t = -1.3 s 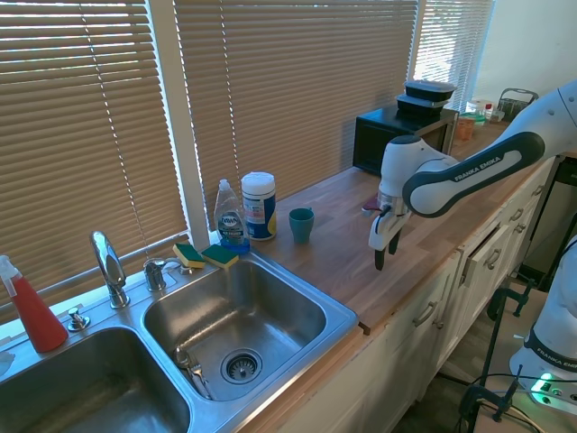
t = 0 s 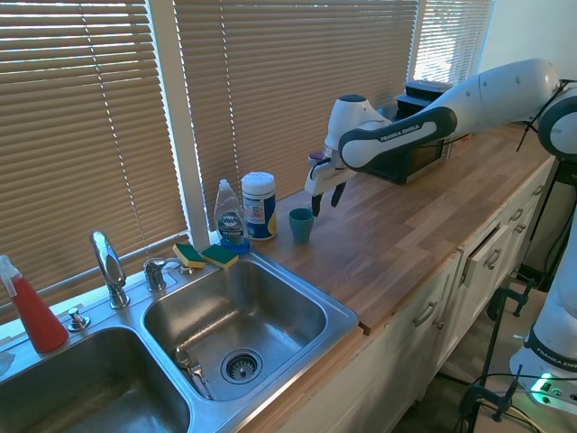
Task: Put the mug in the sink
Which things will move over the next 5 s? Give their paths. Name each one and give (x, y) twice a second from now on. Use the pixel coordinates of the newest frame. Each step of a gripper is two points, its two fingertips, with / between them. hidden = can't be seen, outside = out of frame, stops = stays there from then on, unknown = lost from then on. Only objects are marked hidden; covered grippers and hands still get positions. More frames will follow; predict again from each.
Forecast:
teal mug: (301, 225) (301, 225) (301, 225) (301, 225) (300, 225) (298, 226) (291, 232) (272, 255) (259, 277) (255, 301) (250, 324)
gripper: (332, 203)/(315, 212) (319, 204)/(301, 211) (317, 218)/(299, 225) (316, 222)/(300, 228) (312, 224)/(304, 227) (308, 223)/(307, 224) (300, 221)/(300, 221) (281, 239)/(281, 239) (259, 273)/(259, 273) (252, 303)/(252, 303) (255, 328)/(255, 328)

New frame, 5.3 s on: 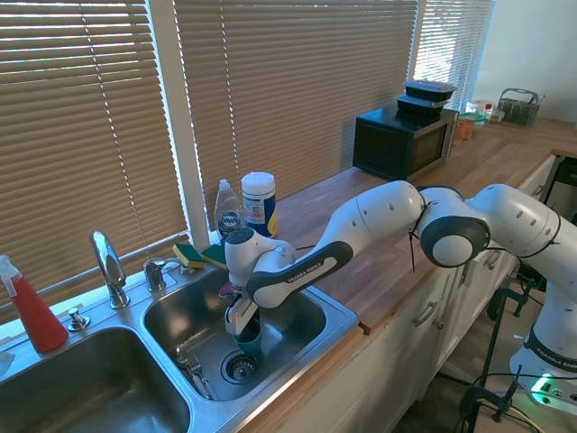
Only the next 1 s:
gripper: (255, 328)/(255, 329) (254, 327)/(254, 328) (254, 310)/(249, 318)

